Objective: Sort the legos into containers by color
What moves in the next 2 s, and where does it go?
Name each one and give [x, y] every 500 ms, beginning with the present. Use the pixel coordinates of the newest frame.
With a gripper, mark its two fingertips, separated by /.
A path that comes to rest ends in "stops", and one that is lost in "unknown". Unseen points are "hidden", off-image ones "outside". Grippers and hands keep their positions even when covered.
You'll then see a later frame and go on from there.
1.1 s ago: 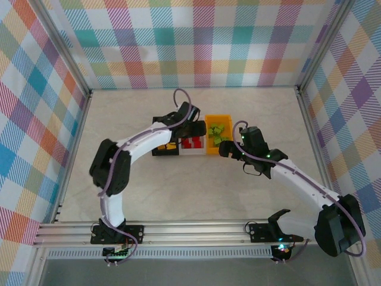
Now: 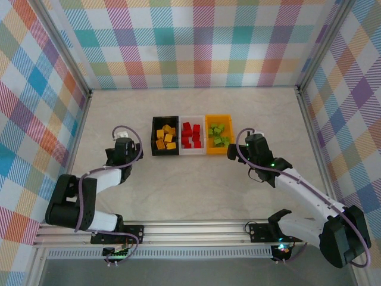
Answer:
robot's right gripper: [233, 148]/[254, 151] [239, 145]/[261, 147] [258, 138]/[280, 140] [254, 137]/[274, 138] [253, 136]/[273, 136]

